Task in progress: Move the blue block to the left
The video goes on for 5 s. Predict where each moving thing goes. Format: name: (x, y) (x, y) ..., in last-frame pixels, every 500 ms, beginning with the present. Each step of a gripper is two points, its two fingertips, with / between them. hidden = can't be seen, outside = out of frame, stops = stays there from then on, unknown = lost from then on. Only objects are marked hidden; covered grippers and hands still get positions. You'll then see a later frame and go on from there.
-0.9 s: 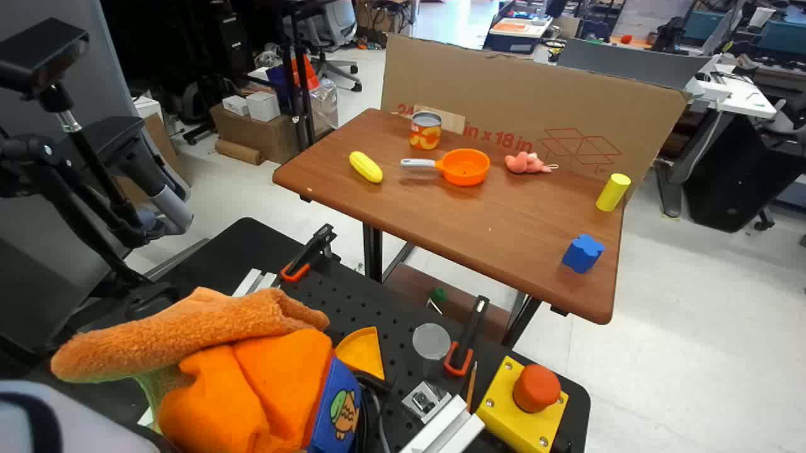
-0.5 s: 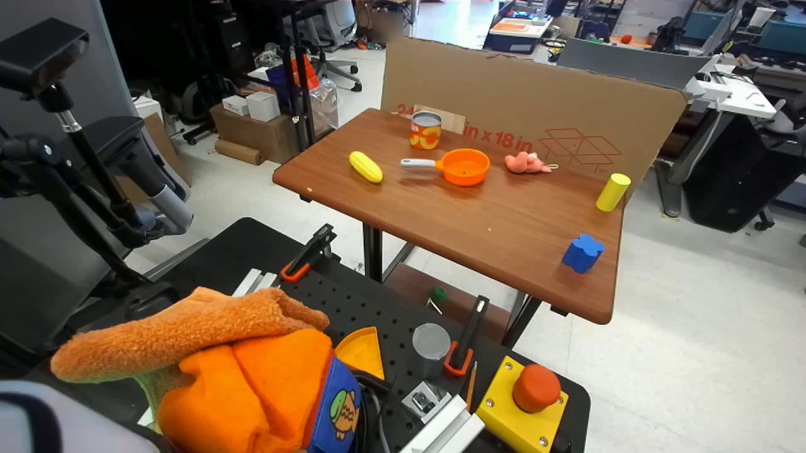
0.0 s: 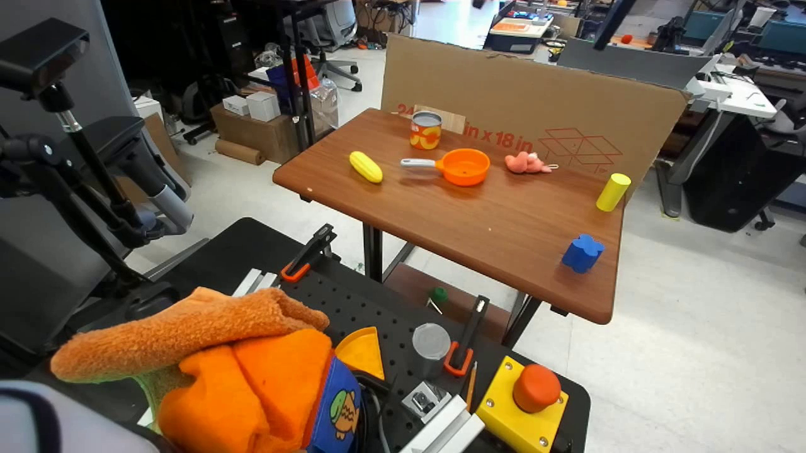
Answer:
blue block: (582, 253) (582, 253) (582, 253) (582, 253) (582, 253) (582, 253) (582, 253) (567, 243) (536, 223) (523, 219) (510, 215)
gripper: (599, 44)/(489, 8) (616, 127)/(538, 93) (619, 187)/(563, 152) (617, 236)/(568, 203) (600, 247)/(553, 215) (610, 264)/(562, 230) (593, 268)/(553, 240) (579, 260)/(557, 245) (544, 237)/(524, 224) (514, 225)/(494, 215) (510, 230)/(472, 212)

